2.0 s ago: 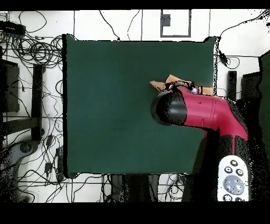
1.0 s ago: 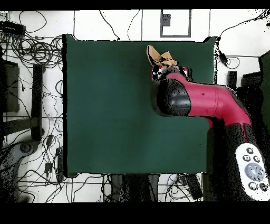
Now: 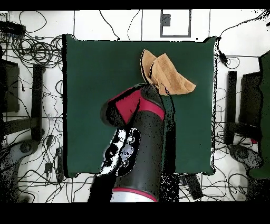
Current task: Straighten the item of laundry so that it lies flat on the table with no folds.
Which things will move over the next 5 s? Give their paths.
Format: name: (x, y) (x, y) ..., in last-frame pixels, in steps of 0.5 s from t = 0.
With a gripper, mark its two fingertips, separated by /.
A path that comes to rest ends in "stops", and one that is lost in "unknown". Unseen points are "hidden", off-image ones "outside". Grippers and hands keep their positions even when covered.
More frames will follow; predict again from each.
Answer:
orange towel: (166, 76) (168, 82) (167, 88) (168, 94) (167, 105) (165, 114) (163, 112) (163, 113) (163, 115) (162, 111) (161, 112)
gripper: (162, 93)/(162, 93) (178, 109)/(178, 109) (170, 120)/(170, 120) (163, 133)/(163, 133) (156, 144)/(156, 144) (155, 148)/(155, 148) (158, 140)/(158, 140) (160, 146)/(160, 146) (157, 149)/(157, 149) (153, 137)/(153, 137) (146, 138)/(146, 138)

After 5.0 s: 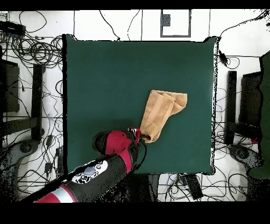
orange towel: (161, 112) (161, 112) (161, 111) (160, 111) (159, 111) (157, 112) (153, 112) (148, 115) (145, 117) (144, 118) (143, 120)
gripper: (146, 138)/(146, 138) (146, 136)/(146, 136) (140, 135)/(140, 135) (137, 133)/(137, 133) (129, 131)/(129, 131) (120, 127)/(120, 127) (115, 126)/(115, 126) (108, 128)/(108, 128) (106, 130)/(106, 130) (105, 128)/(105, 136) (104, 131)/(104, 139)

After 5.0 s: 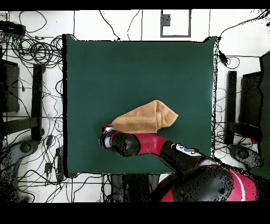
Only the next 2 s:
gripper: (103, 130)/(104, 138) (108, 128)/(109, 136) (120, 127)/(120, 135) (139, 136)/(141, 144) (157, 136)/(158, 144)

